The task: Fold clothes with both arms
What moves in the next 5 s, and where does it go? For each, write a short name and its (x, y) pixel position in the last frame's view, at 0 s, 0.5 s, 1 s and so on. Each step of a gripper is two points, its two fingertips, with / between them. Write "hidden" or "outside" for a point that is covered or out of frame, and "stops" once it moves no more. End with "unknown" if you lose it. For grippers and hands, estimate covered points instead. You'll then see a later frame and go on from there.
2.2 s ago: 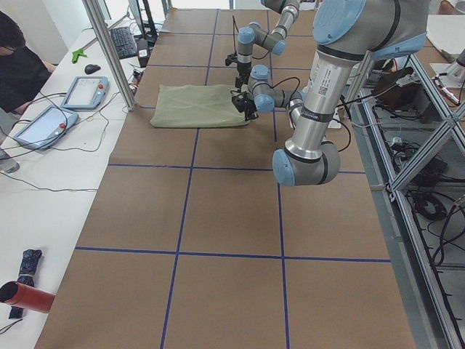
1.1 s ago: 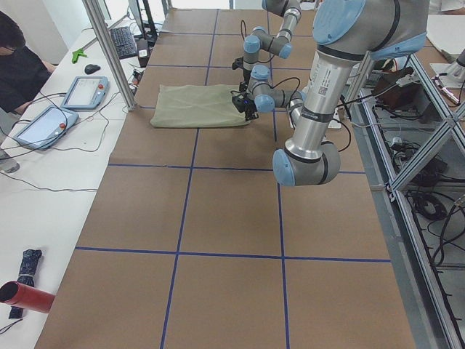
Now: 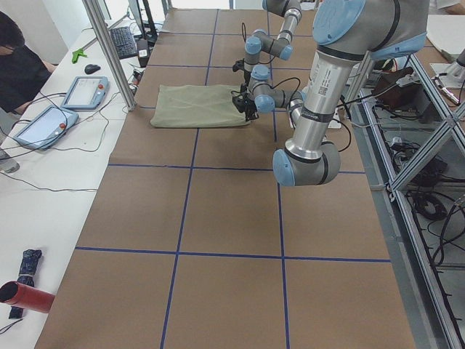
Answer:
olive green garment: (200, 106) (200, 106) (201, 106) (202, 106) (204, 107) (206, 107) (219, 108) (222, 109) (222, 110) (216, 111) (212, 112)
robot's left gripper: (247, 121)/(247, 120) (248, 121)/(247, 120) (248, 121)/(248, 120) (249, 121)/(248, 120) (249, 121)/(248, 120) (252, 117)/(252, 116) (268, 108)/(268, 107) (275, 102)/(275, 102) (262, 103)/(262, 103) (233, 105)/(233, 104) (212, 110)/(212, 110)
robot's right gripper: (245, 99)/(253, 91) (244, 99)/(252, 92) (245, 99)/(251, 93) (245, 98)/(249, 94) (246, 96)/(247, 96) (246, 93)/(247, 93) (253, 85)/(254, 85) (262, 79)/(263, 79) (249, 81)/(250, 81) (224, 85)/(225, 84) (206, 89)/(206, 89)

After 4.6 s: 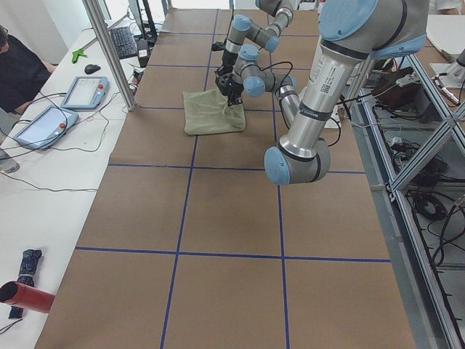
robot's left gripper: (228, 106)/(228, 105) (209, 111)/(209, 110) (200, 112)/(199, 112) (181, 121)/(176, 111) (181, 125)/(174, 111) (181, 135)/(174, 120) (181, 136)/(174, 122) (181, 136)/(174, 121) (183, 133)/(176, 118) (182, 135)/(175, 120) (179, 140)/(173, 125)
robot's right gripper: (220, 86)/(220, 86) (204, 88)/(204, 88) (196, 91)/(197, 91) (181, 89)/(189, 86) (182, 89)/(193, 85) (198, 102)/(206, 94) (197, 105)/(201, 96) (187, 103)/(191, 93) (179, 97)/(183, 88) (193, 99)/(196, 89) (203, 106)/(204, 95)

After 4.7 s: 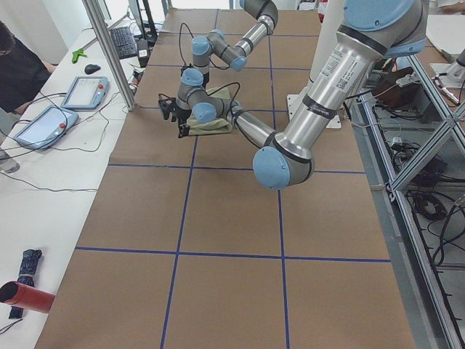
robot's left gripper: (180, 138)/(174, 123) (179, 140)/(173, 125) (179, 141)/(173, 126) (179, 139)/(173, 124) (176, 141)/(171, 126) (179, 160)/(180, 142) (176, 194)/(185, 176) (171, 219)/(185, 200) (168, 247)/(182, 225) (178, 266)/(189, 242) (188, 264)/(197, 240)
robot's right gripper: (203, 104)/(204, 93) (200, 109)/(200, 98) (196, 108)/(196, 97) (189, 102)/(189, 91) (181, 90)/(182, 80) (188, 57)/(187, 47) (201, 23)/(198, 15) (214, 13)/(209, 6) (218, 12)/(215, 4) (225, 12)/(225, 5) (232, 13)/(232, 8)

